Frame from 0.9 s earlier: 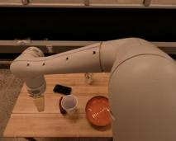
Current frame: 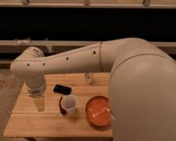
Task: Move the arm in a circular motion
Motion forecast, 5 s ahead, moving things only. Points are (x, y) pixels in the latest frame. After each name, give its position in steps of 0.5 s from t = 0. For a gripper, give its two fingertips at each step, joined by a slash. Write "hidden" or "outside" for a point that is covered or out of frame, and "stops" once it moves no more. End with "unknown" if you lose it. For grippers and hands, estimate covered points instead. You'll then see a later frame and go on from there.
robot's right gripper: (39, 112)/(37, 90) (39, 112)/(37, 90) (39, 112)/(37, 90) (38, 115)/(36, 92) (44, 126)/(39, 100) (63, 121)/(58, 95) (86, 102)/(84, 79) (98, 87)/(98, 67) (100, 76)/(100, 58) (89, 71)/(87, 54) (81, 69)/(77, 53)

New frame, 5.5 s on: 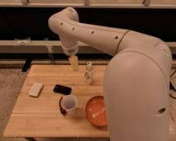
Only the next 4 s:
robot's right gripper: (74, 71)/(70, 55) (64, 77)/(57, 62) (50, 88)/(41, 72) (40, 97)/(27, 83) (33, 111)/(16, 98) (41, 125)/(20, 111) (58, 135)/(37, 116) (78, 124)/(61, 102) (92, 103)/(80, 81)

